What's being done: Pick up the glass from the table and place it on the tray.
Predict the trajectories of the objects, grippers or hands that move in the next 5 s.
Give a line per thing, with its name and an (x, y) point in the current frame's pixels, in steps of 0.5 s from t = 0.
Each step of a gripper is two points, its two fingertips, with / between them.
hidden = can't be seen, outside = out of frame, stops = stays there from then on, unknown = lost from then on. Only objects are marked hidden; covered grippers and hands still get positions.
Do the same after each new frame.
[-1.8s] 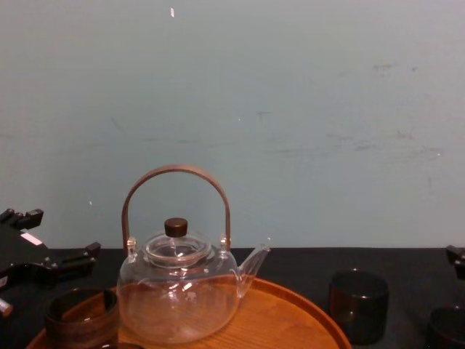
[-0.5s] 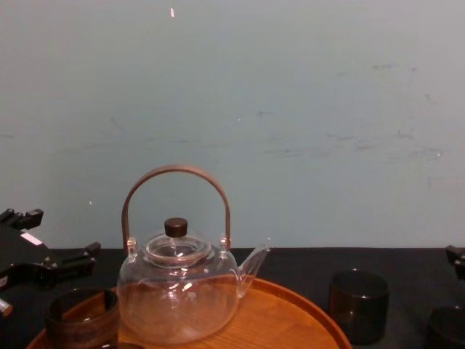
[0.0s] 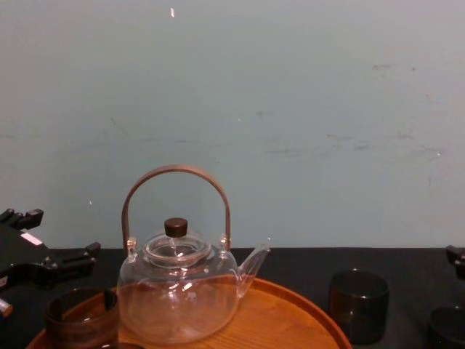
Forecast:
right gripper: (449, 253)/(464, 221) (450, 254)/(464, 222) (451, 265)/(464, 233) (450, 284)/(464, 251) (453, 305)/(464, 271) (455, 323)/(464, 289) (454, 341)/(464, 306) outside outside outside (433, 348)/(464, 318)

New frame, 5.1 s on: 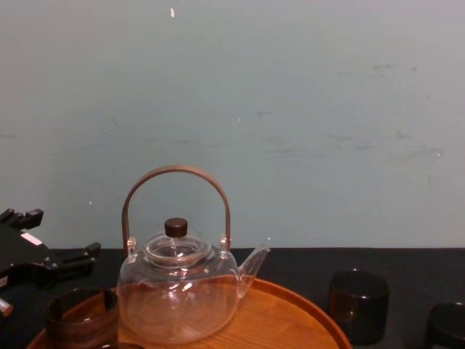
smoky glass cup: (456, 336) (456, 336) (455, 334) (454, 326) (442, 309) (379, 316) (314, 325) (274, 332) (250, 340) (240, 343) (236, 346)
right gripper: (433, 348)/(464, 318) (427, 347)/(464, 316) (427, 346)/(464, 315) (425, 336)/(464, 304) (410, 318)/(458, 282) (345, 332)/(396, 288) (276, 346)/(328, 297) (237, 348)/(286, 306) (213, 348)/(261, 320) (205, 348)/(254, 333) (208, 343)/(258, 328)

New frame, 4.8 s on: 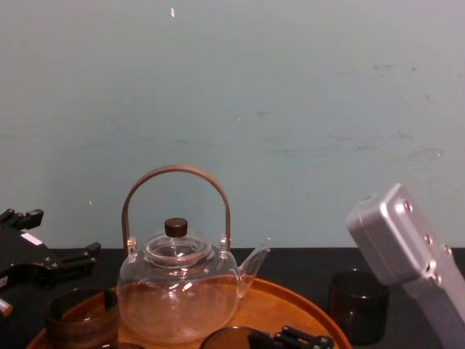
right gripper: (203, 348)/(251, 340) (216, 335)/(267, 309) (230, 321)/(282, 278) (262, 306)/(315, 253) (364, 289)/(418, 252) (425, 279)/(464, 247) (405, 281)/(453, 254) (378, 289)/(424, 260) (366, 291)/(411, 262) (355, 284)/(399, 258) (342, 287)/(387, 260)

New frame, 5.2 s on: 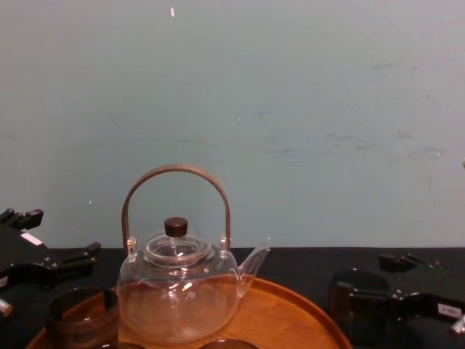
smoky glass cup: (358, 306) (358, 306) (358, 306) (359, 307) (359, 306) (358, 306) (362, 292) (358, 273) (324, 280) (313, 290) (303, 301)
right gripper: (339, 290)/(382, 262) (334, 297)/(379, 268) (334, 301)/(378, 273) (336, 303)/(379, 275) (338, 303)/(379, 277) (339, 302)/(377, 277) (342, 287)/(381, 262) (338, 270)/(379, 240) (304, 278)/(344, 245) (294, 289)/(333, 255) (284, 300)/(322, 266)

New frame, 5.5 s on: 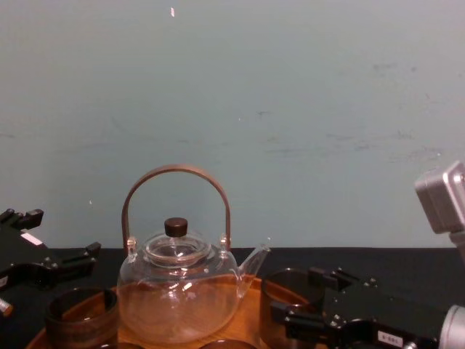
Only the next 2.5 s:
right gripper: (274, 310)/(311, 276) (273, 312)/(314, 275) (287, 285)/(330, 248) (315, 246)/(360, 211) (362, 229)/(409, 197) (418, 249)/(456, 216)

